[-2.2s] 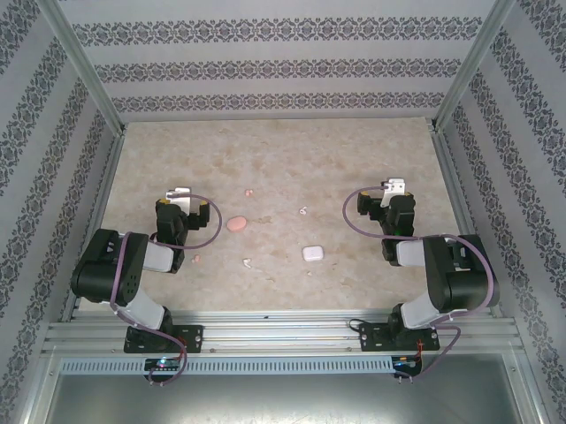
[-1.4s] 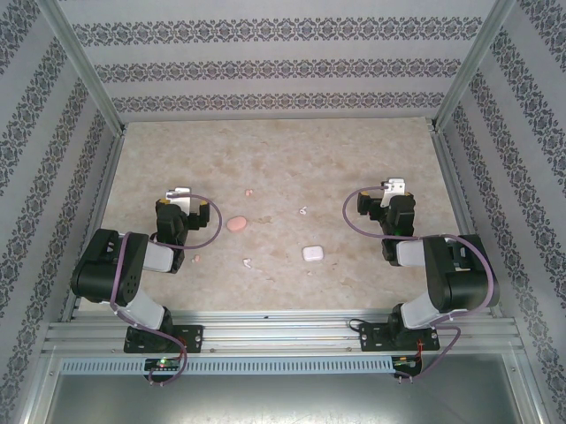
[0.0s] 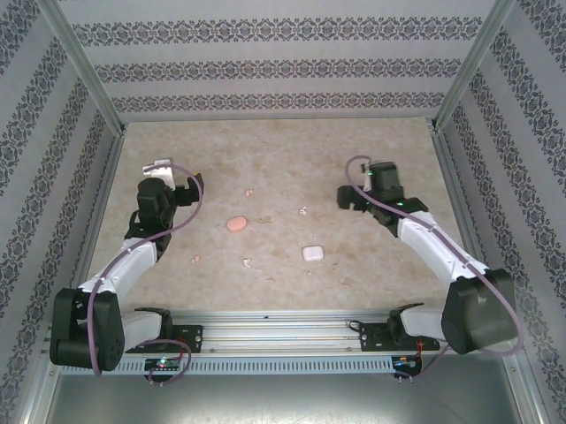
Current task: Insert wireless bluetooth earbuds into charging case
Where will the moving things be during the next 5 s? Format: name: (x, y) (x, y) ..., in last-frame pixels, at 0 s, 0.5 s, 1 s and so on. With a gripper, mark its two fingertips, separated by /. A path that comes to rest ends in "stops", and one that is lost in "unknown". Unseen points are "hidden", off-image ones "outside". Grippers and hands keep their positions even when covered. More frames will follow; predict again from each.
white charging case: (313, 254) (313, 254) (313, 254) (313, 254) hidden hidden hidden (286, 201) hidden (266, 175) (266, 174)
robot's left gripper: (160, 177)/(192, 174) (176, 202)/(206, 197) (188, 216)/(213, 211) (195, 221)/(217, 217) (206, 219)/(223, 217) (252, 211)/(267, 222) (277, 200)/(292, 214) (285, 191)/(295, 199) (289, 190)/(292, 193) (274, 180)/(276, 182) (264, 168)/(265, 169)
robot's right gripper: (343, 192)/(373, 193) (300, 251)/(329, 246) (298, 254)/(324, 251) (298, 254)/(320, 252) (300, 252)/(318, 252) (290, 209)/(307, 214) (283, 195)/(298, 203) (280, 192)/(294, 201) (278, 189)/(293, 197) (294, 170)/(309, 178) (286, 170)/(294, 173)

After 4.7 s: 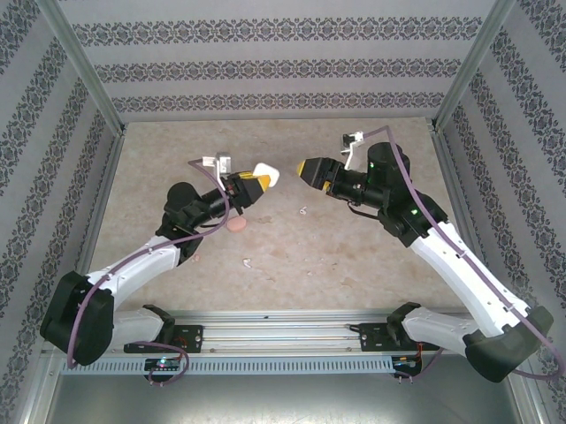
white charging case: (266, 175) (266, 174) (266, 175) (263, 183) (261, 190) (258, 197) (254, 201) (251, 206) (249, 212) (243, 219) (231, 228)
robot's left gripper: (265, 173)/(267, 174) (266, 169)/(266, 170) (268, 170)/(268, 171) (258, 167)/(257, 170) (229, 183)/(233, 198) (238, 198)/(240, 212) (248, 198)/(250, 209) (248, 204)/(249, 206) (245, 209)/(245, 211) (241, 222)/(242, 224) (230, 229)/(231, 231)
robot's right gripper: (297, 167)/(308, 172) (279, 172)/(285, 174) (272, 173)/(276, 174) (276, 181)/(278, 181) (275, 189)/(277, 187) (264, 198)/(266, 195) (259, 202)/(261, 199) (258, 203)/(260, 199) (251, 207)/(256, 200) (253, 199)/(262, 193) (264, 194)/(276, 191)

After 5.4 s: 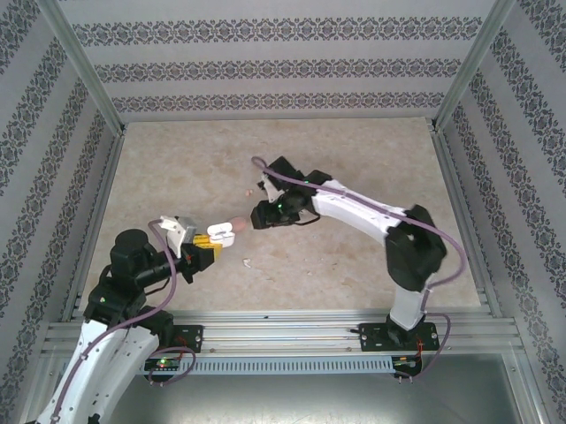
white charging case: (221, 235) (208, 237) (200, 238) (199, 238) (199, 238) (199, 238) (200, 238) (202, 240) (215, 228) (227, 213) (232, 206)
robot's left gripper: (216, 243)/(218, 244) (199, 248)/(201, 249) (196, 247)/(198, 248) (195, 247)/(198, 248) (195, 247)/(198, 248) (196, 247)/(198, 248) (196, 247)/(198, 248) (197, 248)/(199, 249) (212, 241)/(214, 242) (224, 219)/(226, 220) (230, 212)/(231, 213)
robot's right gripper: (254, 224)/(268, 222) (234, 247)/(248, 244) (235, 252)/(249, 248) (234, 260)/(247, 255) (237, 260)/(251, 255) (239, 262)/(250, 258) (241, 264)/(248, 261) (246, 258)/(253, 257) (256, 226)/(263, 225) (250, 198)/(258, 196) (228, 194)/(235, 191)

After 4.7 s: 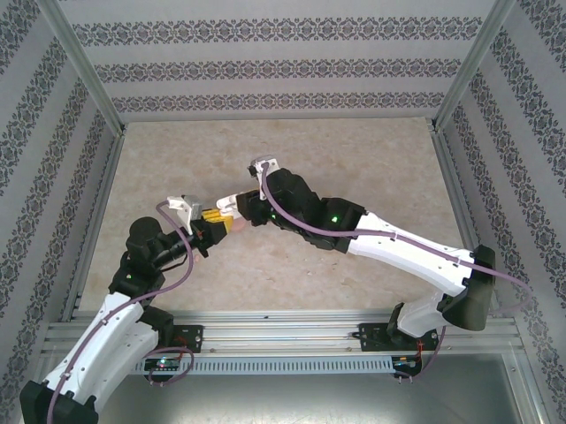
white charging case: (230, 208) (233, 205) (231, 205) (231, 207) (232, 208) (232, 208) (232, 208) (232, 208) (234, 209) (237, 213) (240, 218)
robot's right gripper: (239, 195)/(246, 192) (222, 198)/(229, 195) (218, 201)/(225, 198) (220, 205)/(227, 202) (221, 206)/(228, 203) (221, 207)/(229, 204) (220, 207)/(229, 203) (221, 208)/(232, 203) (224, 210)/(236, 206) (229, 206)/(241, 203) (241, 204)/(253, 202)

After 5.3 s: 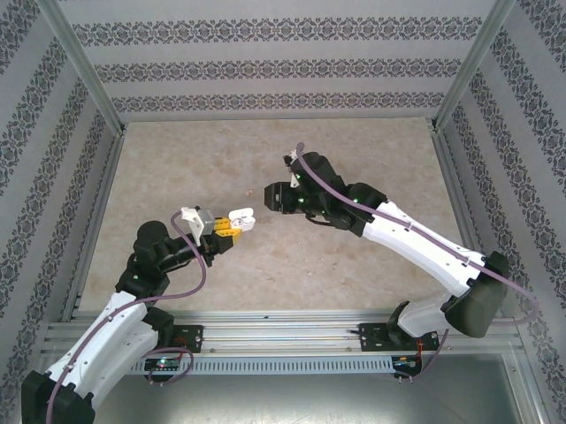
white charging case: (242, 220) (243, 220) (249, 219) (254, 218) (256, 217) (253, 218) (249, 218) stops
white earbud: (238, 223) (239, 223) (244, 221) (250, 220) (252, 219) (248, 220) (245, 221) stops
robot's left gripper: (237, 225)/(238, 227) (238, 225)/(239, 227) (249, 227)/(250, 229) (255, 225)/(256, 226) (250, 219)/(251, 220) (246, 221)/(247, 222) (243, 223)/(245, 225) stops
robot's right gripper: (266, 193)/(279, 193) (293, 196)/(304, 198) (294, 199)/(305, 201) (289, 193)/(300, 194) (294, 201)/(303, 202) (298, 211)/(308, 211) (296, 219)/(307, 220) (297, 206)/(308, 206) (299, 207)/(310, 207) (297, 213)/(306, 212) (299, 214)/(305, 213)

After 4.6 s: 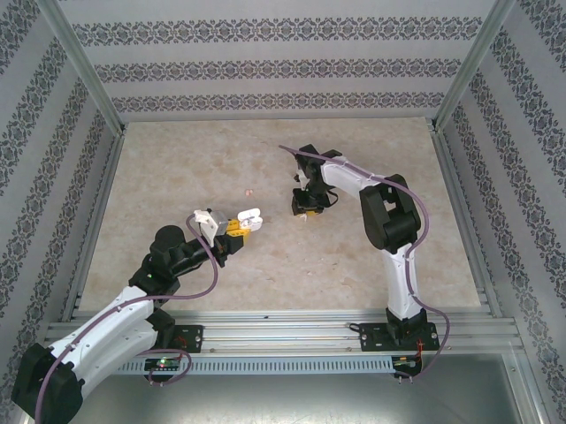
white charging case: (250, 221) (249, 222) (250, 223) (254, 222) (256, 216) (254, 213) (254, 212) (254, 212) (256, 211) (258, 211) (264, 216)
robot's left gripper: (245, 226)/(246, 227) (244, 227)/(246, 229) (245, 228)/(247, 230) (249, 227)/(250, 228) (251, 220)/(252, 222) (251, 218)/(252, 220) (250, 217)/(251, 219) (250, 216)/(251, 217) (251, 216)/(252, 218) (252, 215)/(253, 216) (258, 221)/(259, 223)
robot's right gripper: (297, 214)/(305, 213) (298, 214)/(305, 214) (294, 215)/(300, 214) (284, 202)/(292, 200) (271, 191)/(278, 188) (259, 198)/(266, 194) (257, 202)/(263, 198) (256, 208)/(262, 203) (253, 211)/(266, 203) (254, 207)/(268, 199) (264, 190)/(278, 187)

